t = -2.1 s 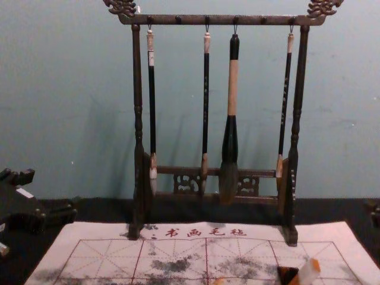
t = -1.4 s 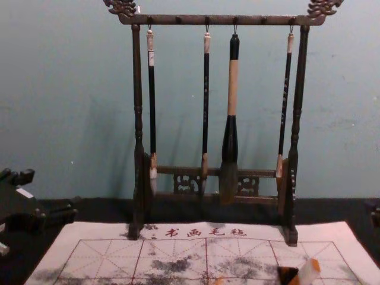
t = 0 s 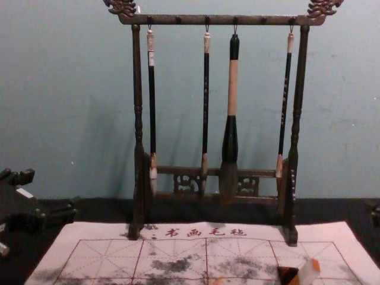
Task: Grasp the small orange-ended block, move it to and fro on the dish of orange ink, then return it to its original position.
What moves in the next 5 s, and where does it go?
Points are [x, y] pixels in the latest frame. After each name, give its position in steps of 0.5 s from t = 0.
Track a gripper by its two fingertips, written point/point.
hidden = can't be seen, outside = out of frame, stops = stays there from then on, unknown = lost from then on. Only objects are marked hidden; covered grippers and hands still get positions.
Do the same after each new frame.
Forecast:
right gripper: [369, 212]/[379, 188] [373, 230]/[379, 209] outside outside outside [282, 271]/[333, 264] [284, 273]/[337, 266] [285, 273]/[337, 265] [286, 270]/[337, 262] [288, 269]/[334, 262] [294, 268]/[329, 262]

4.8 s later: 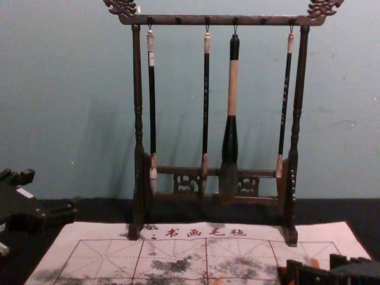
orange and white ink block: [302, 278] [301, 278] [301, 278] [296, 273] [304, 246] [290, 220] [240, 223] [209, 258] [209, 275] [207, 277] [210, 280]
right gripper: [289, 268]/[332, 261] [302, 268]/[323, 263] [308, 268]/[319, 263] [305, 259]/[316, 254] [315, 230]/[325, 226] [302, 204]/[311, 197] [252, 207]/[258, 197] [216, 244]/[221, 232] [212, 262]/[215, 247] [209, 264]/[212, 249] [212, 268]/[215, 252]

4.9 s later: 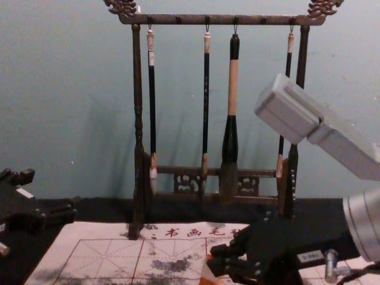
orange and white ink block: [210, 280] [212, 280] [221, 281] [224, 283] [220, 284] [211, 284] [202, 284] [206, 284] [217, 282] [225, 282] [219, 284]
right gripper: [211, 268]/[214, 252] [214, 267]/[218, 251] [224, 270]/[226, 254] [228, 274]/[230, 258] [224, 281]/[226, 266] [213, 284]/[215, 269] [204, 281]/[206, 265] [208, 275]/[211, 259] [219, 273]/[222, 257] [228, 274]/[230, 258] [221, 283]/[223, 268]

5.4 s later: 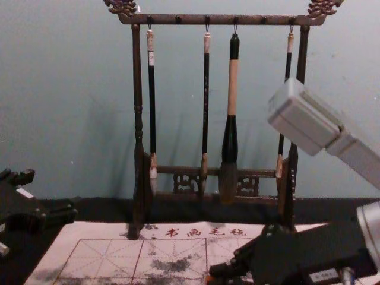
orange and white ink block: [209, 284] [202, 284] [207, 282] [217, 281] [227, 282] [226, 284] [208, 284] [203, 283] [208, 282] [212, 279] [222, 253]
right gripper: [211, 284]/[213, 272] [202, 278]/[205, 262] [209, 271]/[211, 255] [220, 270]/[223, 255] [232, 273]/[233, 257] [230, 281]/[232, 266] [210, 281]/[212, 266] [205, 278]/[208, 262] [210, 272]/[212, 257] [215, 267]/[218, 252] [228, 238]/[231, 225]

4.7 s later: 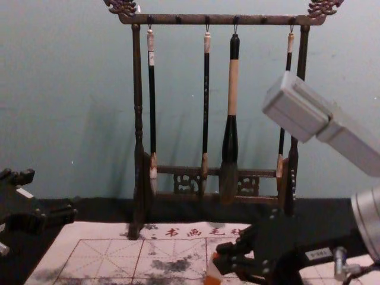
orange and white ink block: [214, 277] [227, 237] [285, 224] [305, 237] [300, 244] [299, 249] [302, 246] [303, 253] [300, 259] [297, 265] [297, 269]
right gripper: [217, 265]/[220, 250] [235, 220]/[238, 208] [293, 203]/[296, 193] [311, 217]/[315, 208] [307, 223]/[312, 214] [306, 227]/[311, 219] [309, 226]/[312, 217] [310, 232]/[314, 223] [306, 239]/[311, 229] [302, 246]/[307, 235] [300, 252]/[306, 240]

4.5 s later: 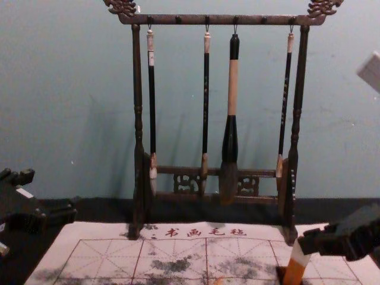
orange and white ink block: [297, 265] [297, 269] [296, 273] [295, 277] stops
right gripper: [302, 246]/[307, 235] [300, 252]/[306, 240] [298, 257]/[305, 245] [295, 262]/[305, 248] [286, 268]/[309, 243] [280, 251]/[313, 227] [328, 205]/[372, 189] [332, 213]/[376, 199] [336, 221]/[379, 209] stops

